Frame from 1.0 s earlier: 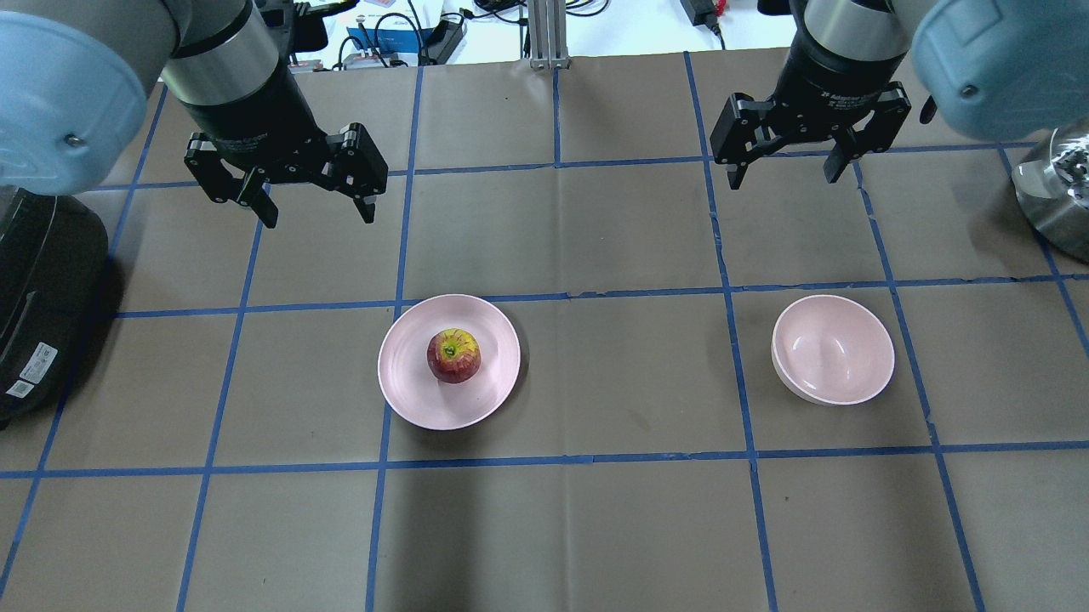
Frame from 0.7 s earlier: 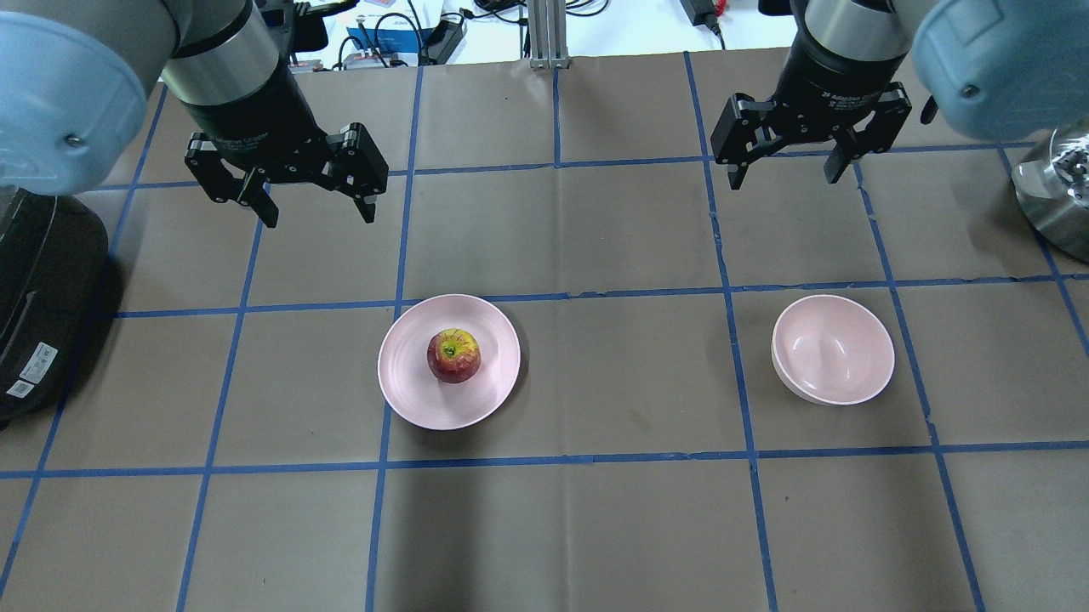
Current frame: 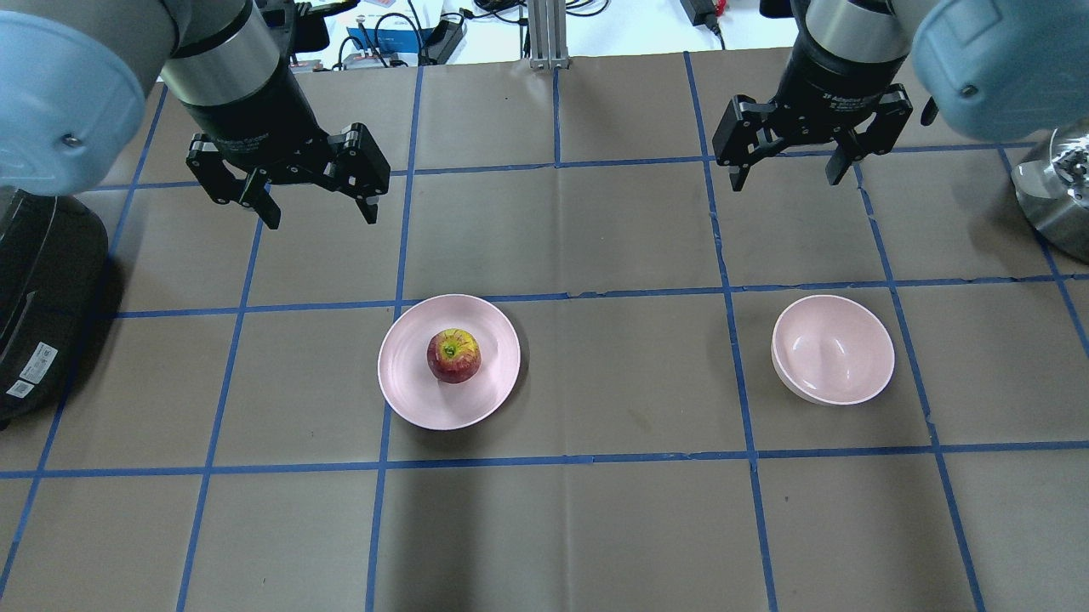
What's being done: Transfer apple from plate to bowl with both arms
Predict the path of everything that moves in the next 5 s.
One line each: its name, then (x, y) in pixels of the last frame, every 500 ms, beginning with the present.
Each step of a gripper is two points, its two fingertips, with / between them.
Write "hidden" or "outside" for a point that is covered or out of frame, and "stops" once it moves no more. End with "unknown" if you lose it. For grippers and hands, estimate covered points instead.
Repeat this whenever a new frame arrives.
red apple: (453, 355) (453, 355) (453, 355) (453, 355) (453, 355) (446, 344) (433, 322) (441, 318) (454, 319) (491, 322) (587, 328)
pink bowl: (832, 348) (832, 348) (832, 348) (832, 348) (832, 348) (799, 330) (733, 292) (704, 304) (682, 327) (667, 343) (667, 343)
robot's left gripper: (283, 223)/(371, 218) (338, 267)/(412, 256) (394, 338)/(458, 328) (420, 350)/(482, 340) (424, 359)/(484, 350) (435, 359)/(483, 353) (413, 329)/(468, 323) (397, 321)/(458, 313) (399, 326)/(460, 317) (470, 333)/(527, 314) (606, 334)/(649, 304)
robot's right gripper: (740, 182)/(827, 177) (809, 214)/(893, 208) (865, 269)/(941, 264) (851, 322)/(918, 320) (853, 341)/(905, 341) (873, 327)/(876, 328) (802, 294)/(805, 294) (729, 316)/(733, 317) (720, 343)/(723, 344) (709, 305)/(750, 313) (763, 192)/(842, 201)

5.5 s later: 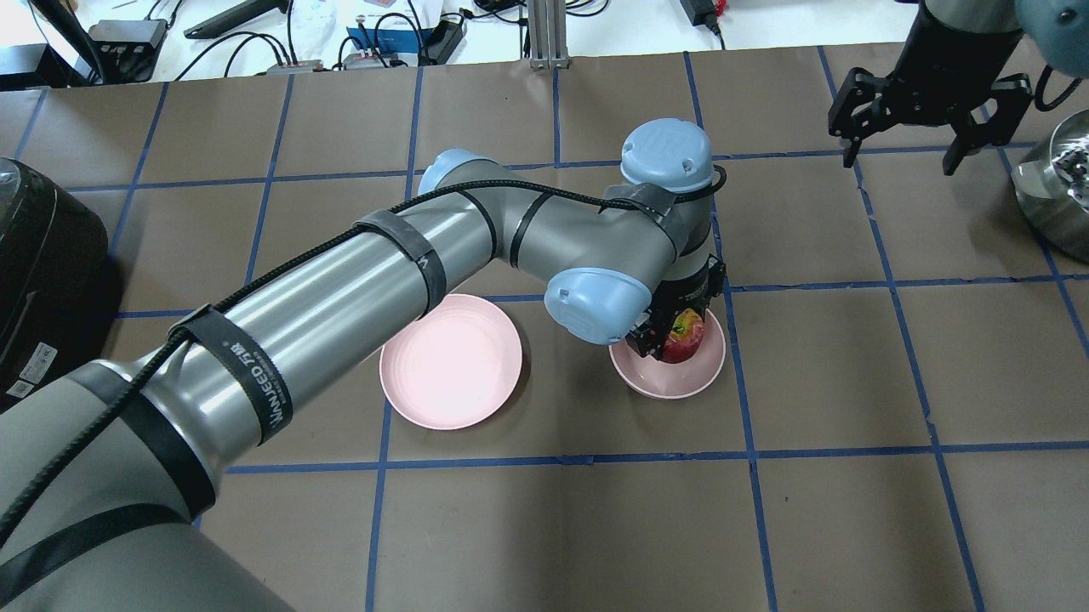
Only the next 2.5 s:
robot's left gripper: (657, 353)/(694, 322) (653, 350)/(704, 310) (576, 296)/(643, 261) (389, 234)/(474, 225) (269, 202)/(355, 212) (251, 210)/(337, 221)
robot's right gripper: (853, 160)/(944, 168) (870, 164)/(964, 169) (851, 164)/(943, 169) (758, 158)/(845, 160) (743, 159)/(829, 161) (743, 160)/(829, 162)

